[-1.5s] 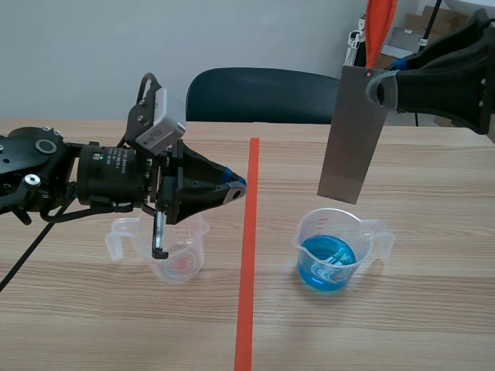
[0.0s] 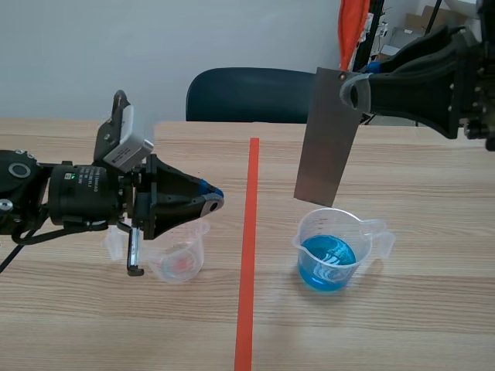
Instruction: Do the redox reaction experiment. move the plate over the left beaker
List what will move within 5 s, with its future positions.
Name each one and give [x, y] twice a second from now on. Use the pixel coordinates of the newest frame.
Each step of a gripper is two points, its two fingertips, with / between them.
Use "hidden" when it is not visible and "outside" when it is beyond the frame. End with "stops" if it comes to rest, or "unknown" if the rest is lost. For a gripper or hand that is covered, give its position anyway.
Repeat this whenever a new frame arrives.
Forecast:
metal plate with red clip: [328, 134] [284, 120] [225, 93] [141, 95] [112, 112] [138, 138] [132, 131] [126, 124] stops
robot's left gripper: [216, 189]/[216, 189] [118, 219]/[118, 219] [37, 294]/[37, 294] outside [69, 363]/[69, 363] [55, 350]/[55, 350] [1, 321]/[70, 353] [5, 322]/[73, 353] [8, 323]/[76, 354] stops
robot's right gripper: [353, 90]/[353, 89] [300, 75]/[301, 75] [235, 45]/[235, 44] [142, 42]/[142, 41] [108, 56]/[109, 56] [135, 91]/[136, 91] [132, 75]/[133, 75] [119, 73]/[120, 73] stops

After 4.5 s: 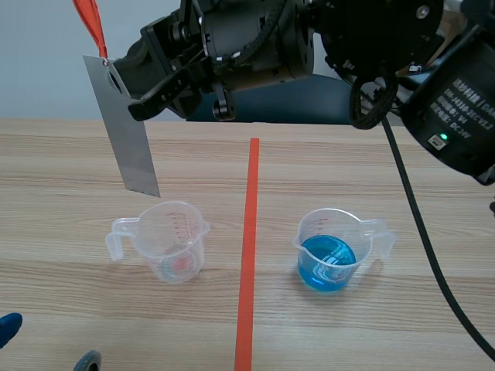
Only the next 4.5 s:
robot's left gripper: [9, 323]/[77, 354] [9, 323]/[77, 354] [11, 316]/[78, 346] [18, 318]/[85, 347] stops

